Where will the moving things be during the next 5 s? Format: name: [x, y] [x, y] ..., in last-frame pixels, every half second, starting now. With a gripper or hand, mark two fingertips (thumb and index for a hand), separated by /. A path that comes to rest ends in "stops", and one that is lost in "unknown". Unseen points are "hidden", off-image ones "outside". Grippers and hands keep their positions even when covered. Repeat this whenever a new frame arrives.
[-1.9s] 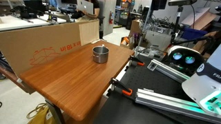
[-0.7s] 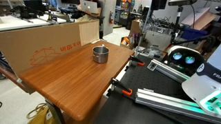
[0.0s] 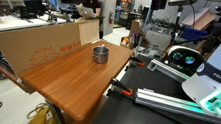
hand (operator) on the right: outside outside outside outside outside [180, 20]/[175, 21] [180, 17]/[175, 17] [177, 22]/[172, 22] [173, 31]/[168, 33] [170, 40]/[166, 41] [167, 49]/[163, 50]
gripper: [161, 9]/[155, 10] [161, 9]/[155, 10] [161, 9]/[155, 10] [161, 9]/[155, 10] [161, 9]/[155, 10] [161, 9]/[155, 10] [161, 9]/[155, 10] [156, 12]/[147, 9] [139, 19]/[124, 11] [122, 22]/[107, 14] [112, 31]/[100, 26]

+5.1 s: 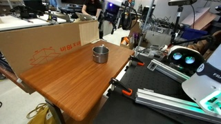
hand (operator) on the right: [166, 50]/[163, 52] [166, 53]/[163, 55] [166, 56]/[163, 58] [167, 56]/[164, 58] [167, 56]/[164, 58] [168, 53]/[165, 55] [169, 46]/[166, 48] [169, 46]/[165, 48] [169, 50]/[165, 52] [168, 55]/[165, 57] [168, 58]/[165, 59]
gripper: [112, 34]/[100, 29] [110, 41]/[100, 38] [111, 45]/[100, 43] [110, 47]/[101, 46] [107, 47]/[104, 47] [107, 47]/[104, 47] [106, 39]/[103, 39] [111, 36]/[105, 35] [113, 37]/[101, 36] [112, 45]/[100, 45] [109, 47]/[98, 46]

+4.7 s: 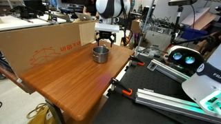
white marker with black cap: [104, 47] [103, 47] [101, 45] [100, 43] [103, 38] [107, 36] [108, 39] [104, 38] [101, 42] [101, 46] [101, 49]
hand (operator) on the right: [168, 57]/[165, 59] [168, 58]/[165, 60] [168, 54]/[165, 56] [170, 49]/[167, 51] [174, 42]/[170, 44] [176, 39]/[172, 41] [175, 41]/[170, 42] [174, 45]/[169, 45] [175, 47]/[171, 48] [179, 47]/[174, 48] [182, 46]/[177, 47]
gripper: [110, 47]/[99, 46] [107, 48]/[98, 48] [102, 48]/[99, 47] [101, 47]/[98, 46] [103, 40]/[100, 39] [108, 40]/[106, 39] [108, 40]/[106, 39] [104, 37]/[101, 37] [103, 40]/[100, 39] [102, 42]/[99, 42] [104, 45]/[98, 45]

